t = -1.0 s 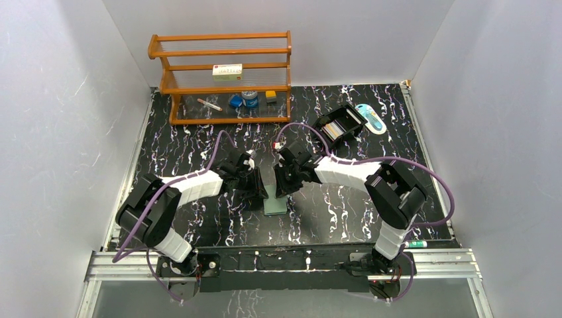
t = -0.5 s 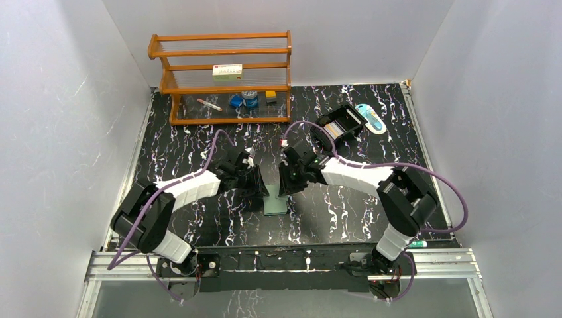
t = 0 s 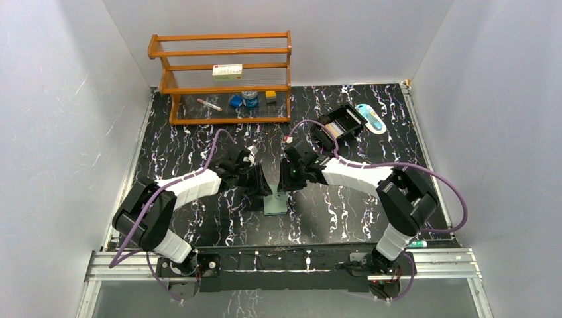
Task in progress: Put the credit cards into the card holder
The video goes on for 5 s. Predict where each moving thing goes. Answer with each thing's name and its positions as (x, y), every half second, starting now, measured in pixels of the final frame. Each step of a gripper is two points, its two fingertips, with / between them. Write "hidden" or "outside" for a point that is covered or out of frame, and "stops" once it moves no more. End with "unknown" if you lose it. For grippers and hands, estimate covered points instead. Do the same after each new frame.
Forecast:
robot's left gripper: (267, 194)/(271, 193) (265, 196)/(268, 195) (265, 195)/(268, 195) (260, 194)/(266, 193) (256, 197)/(263, 196) (260, 196)/(266, 195) stops

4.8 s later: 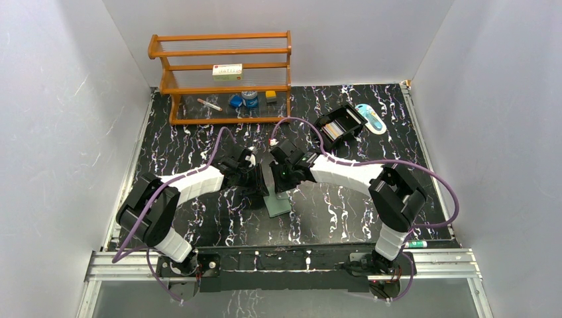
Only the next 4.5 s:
robot's left gripper: (261, 195)/(268, 193) (261, 196)/(268, 194) (261, 196)/(268, 194) (261, 196)/(268, 194) (261, 196)/(268, 194) (261, 197)/(268, 195) (262, 198)/(268, 197) (258, 197)/(265, 195) (237, 143)/(262, 140) (223, 144)/(249, 146)
robot's right gripper: (276, 191)/(279, 191) (278, 193)/(281, 192) (279, 194)/(282, 194) (279, 196)/(281, 195) (279, 197)/(281, 196) (278, 197)/(279, 197) (278, 200)/(279, 199) (278, 197)/(279, 196) (289, 156)/(306, 153) (311, 153)/(337, 151)

